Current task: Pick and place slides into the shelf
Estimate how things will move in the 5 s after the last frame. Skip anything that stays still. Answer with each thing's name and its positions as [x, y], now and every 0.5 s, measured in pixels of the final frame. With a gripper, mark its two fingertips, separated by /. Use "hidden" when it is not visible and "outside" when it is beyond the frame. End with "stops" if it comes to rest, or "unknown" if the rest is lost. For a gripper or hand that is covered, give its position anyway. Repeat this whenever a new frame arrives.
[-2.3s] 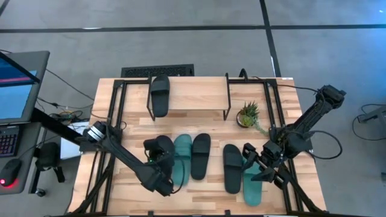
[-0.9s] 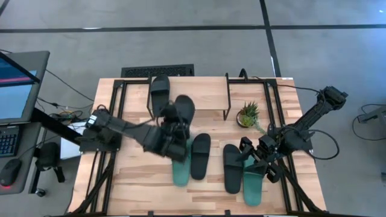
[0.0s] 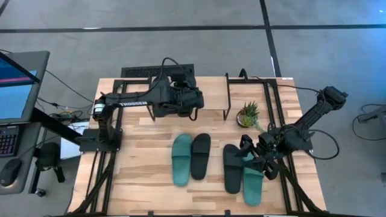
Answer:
robot's left gripper: [185, 83]/[185, 83] [182, 86]/[182, 86] [181, 85]/[181, 85] [179, 87]/[179, 87] [178, 87]/[178, 88] [179, 87]/[179, 89] [179, 86]/[179, 90] [179, 87]/[179, 92] [179, 86]/[179, 91] [178, 87]/[178, 91] [174, 90]/[174, 95]

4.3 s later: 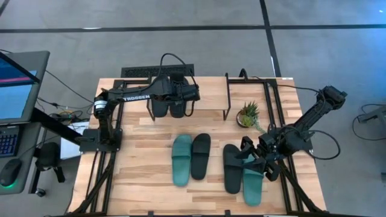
robot's left gripper: [179, 86]/[178, 91] [176, 88]/[176, 93] [168, 95]/[169, 101] [152, 112]/[155, 118] [144, 119]/[148, 125] [139, 115]/[143, 121] [133, 127]/[136, 134] [132, 138]/[134, 145] [132, 140]/[135, 148] stops
robot's right gripper: [241, 166]/[234, 157] [241, 166]/[234, 158] [239, 165]/[233, 158] [231, 166]/[229, 159] [213, 171]/[214, 163] [207, 155]/[210, 144] [196, 160]/[199, 152] [198, 161]/[201, 151] [197, 157]/[200, 148] [198, 157]/[201, 148] [201, 154]/[203, 147]

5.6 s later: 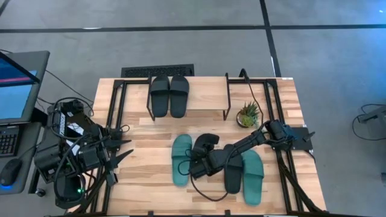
black slide sandal: [201, 156] [203, 159] [203, 145] [203, 130] [203, 113] [201, 96] [198, 94] stops
robot's left gripper: [132, 141]/[134, 149] [132, 141]/[134, 149] [132, 141]/[134, 149] [133, 139]/[136, 146] [136, 133]/[139, 140] [138, 130]/[141, 137] stops
robot's right gripper: [203, 147]/[203, 147] [204, 148]/[205, 148] [209, 140]/[209, 140] [208, 121]/[208, 121] [206, 101]/[206, 100] [204, 84]/[204, 84] [201, 84]/[201, 84] [197, 86]/[197, 86] [196, 86]/[196, 86] [195, 89]/[195, 87] [194, 92]/[194, 88]

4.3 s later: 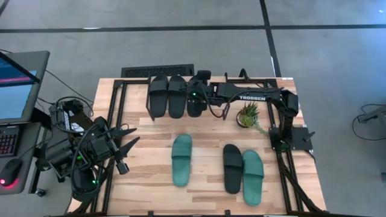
robot's right gripper: [195, 88]/[195, 87] [195, 91]/[195, 87] [195, 93]/[195, 88] [195, 95]/[196, 89] [198, 107]/[199, 101] [215, 140]/[215, 133] [224, 167]/[225, 160] [231, 174]/[232, 168] [232, 172]/[234, 166] [231, 168]/[233, 162] [230, 169]/[231, 163]

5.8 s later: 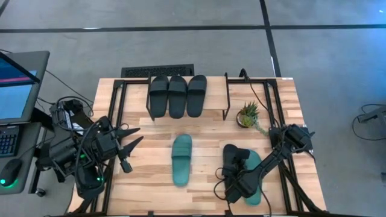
black slide sandal: [233, 168] [231, 166] [230, 166] [223, 164] [215, 149] [214, 120] [217, 98] [217, 95] stops
robot's left gripper: [141, 128]/[145, 135] [142, 127]/[145, 133] [142, 127]/[145, 133] [142, 127]/[145, 133] [142, 127]/[145, 133] [142, 127]/[145, 134] [142, 127]/[145, 134] [141, 125]/[145, 131] [142, 123]/[146, 129] stops
robot's right gripper: [232, 163]/[234, 158] [232, 157]/[232, 157] [231, 156]/[231, 156] [224, 156]/[224, 156] [211, 141]/[211, 141] [213, 110]/[213, 110] [220, 84]/[220, 84] [216, 84]/[216, 84] stops

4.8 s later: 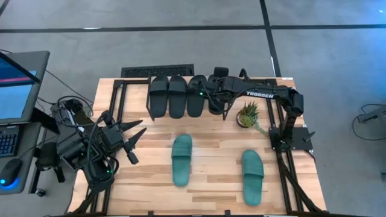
robot's right gripper: [216, 83]/[216, 83] [216, 86]/[216, 86] [215, 86]/[216, 85] [215, 90]/[215, 86] [215, 91]/[216, 84] [215, 94]/[216, 86] [215, 94]/[216, 85] [215, 99]/[215, 90] [216, 113]/[217, 105] [223, 146]/[224, 137] [243, 173]/[244, 167]

